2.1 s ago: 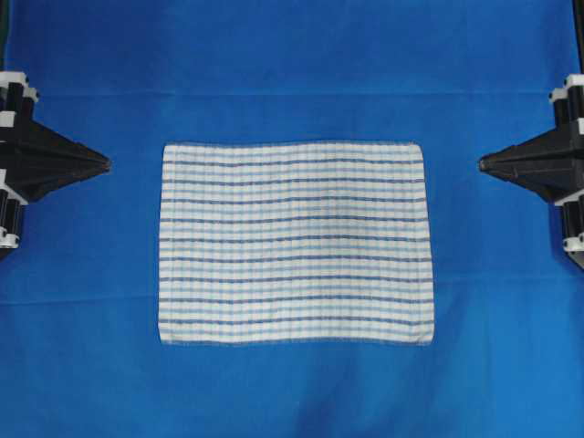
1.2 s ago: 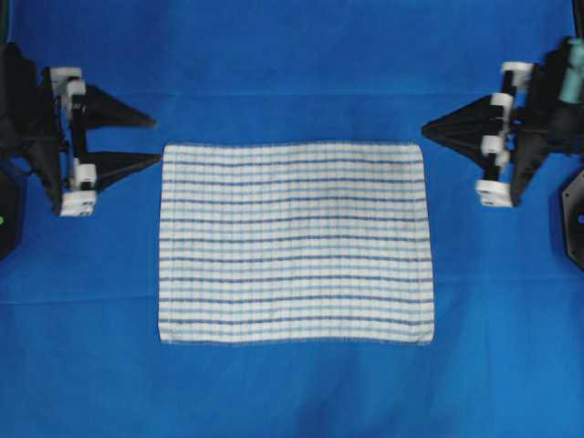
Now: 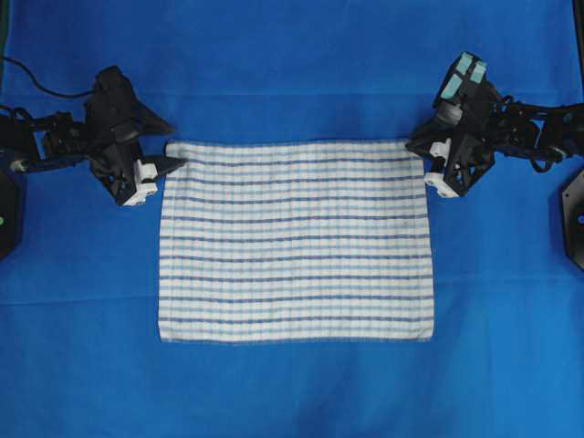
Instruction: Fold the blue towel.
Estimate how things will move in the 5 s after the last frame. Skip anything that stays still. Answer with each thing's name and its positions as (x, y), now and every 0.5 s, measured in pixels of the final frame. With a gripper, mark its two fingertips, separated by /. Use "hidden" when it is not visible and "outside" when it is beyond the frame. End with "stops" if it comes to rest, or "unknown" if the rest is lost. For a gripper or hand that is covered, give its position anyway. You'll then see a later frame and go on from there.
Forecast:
blue-and-white striped towel: (296, 242) (296, 240) (296, 242) (295, 251) (295, 277) (295, 286) stops
robot's left gripper: (172, 133)/(183, 165) (178, 154)/(179, 159) (179, 146)/(181, 151) (183, 185)/(183, 191) (174, 276)/(172, 282) (176, 312)/(174, 318) (178, 305)/(172, 325) (176, 279)/(164, 328) (176, 228)/(170, 276) (178, 218)/(176, 264) (183, 217)/(182, 260)
robot's right gripper: (412, 156)/(422, 135) (413, 152)/(420, 138) (416, 139)/(424, 124) (419, 188)/(425, 173) (426, 283)/(427, 266) (428, 322)/(427, 303) (423, 326)/(423, 308) (426, 347)/(424, 293) (417, 270)/(424, 219) (418, 263)/(428, 216) (414, 256)/(426, 212)

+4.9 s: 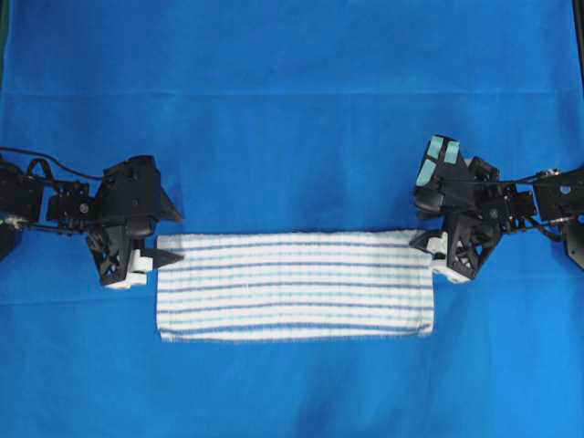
blue-and-white striped towel: (295, 287) (294, 286) (293, 283) (305, 238) (319, 218) (352, 196) (386, 187) (403, 192) (361, 200) (339, 201) (335, 203)
robot's left gripper: (183, 217)/(183, 261) (176, 240)/(176, 244) (176, 236)/(176, 240) (176, 228)/(176, 233) (203, 244)/(202, 249) (290, 295)/(289, 301) (392, 305)/(391, 310) (440, 304)/(439, 309) (352, 304)/(351, 309) (318, 297)/(317, 302) (312, 275)/(309, 320)
robot's right gripper: (413, 256)/(426, 211) (418, 249)/(421, 233) (423, 242)/(426, 226) (444, 224)/(447, 206) (432, 188)/(437, 171) (417, 93)/(427, 79) (393, 58)/(403, 43) (408, 59)/(418, 44) (344, 70)/(353, 55) (314, 73)/(323, 58) (307, 89)/(330, 44)

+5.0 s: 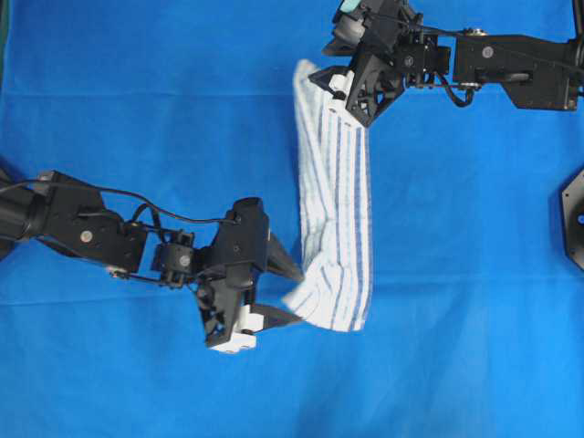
blue-and-white striped towel: (335, 203) (317, 204) (317, 204) (317, 204) (317, 204) (317, 204) (316, 203) (316, 200) (314, 196) (314, 203) (315, 229)
robot's left gripper: (312, 275)/(309, 320) (241, 256)/(238, 301) (219, 219)/(216, 264) (224, 191)/(224, 235) (270, 85)/(282, 124) (277, 61)/(294, 94) (276, 60)/(291, 90) (284, 74)/(286, 79) (287, 54)/(290, 59) (287, 75)/(289, 80) (272, 200)/(272, 206)
robot's right gripper: (307, 89)/(330, 44) (352, 100)/(373, 55) (401, 175)/(410, 122) (399, 173)/(408, 121) (381, 100)/(403, 59) (353, 99)/(375, 63) (353, 104)/(372, 72) (357, 96)/(366, 81) (359, 75)/(369, 61) (363, 100)/(371, 84) (368, 202)/(372, 184)

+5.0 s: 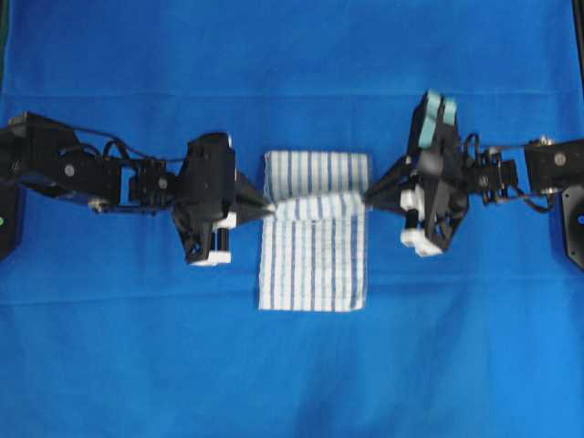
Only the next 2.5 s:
blue-and-white striped towel: (315, 232) (314, 242) stops
robot's left gripper: (271, 208)/(271, 214) (261, 277)/(260, 283) (263, 281)/(262, 288) (265, 264)/(258, 309) (223, 230)/(214, 280) (129, 175)/(119, 231)
robot's right gripper: (368, 210)/(371, 191) (368, 270)/(369, 250) (368, 276)/(369, 256) (362, 297)/(364, 246) (394, 268)/(393, 208) (475, 234)/(471, 169)

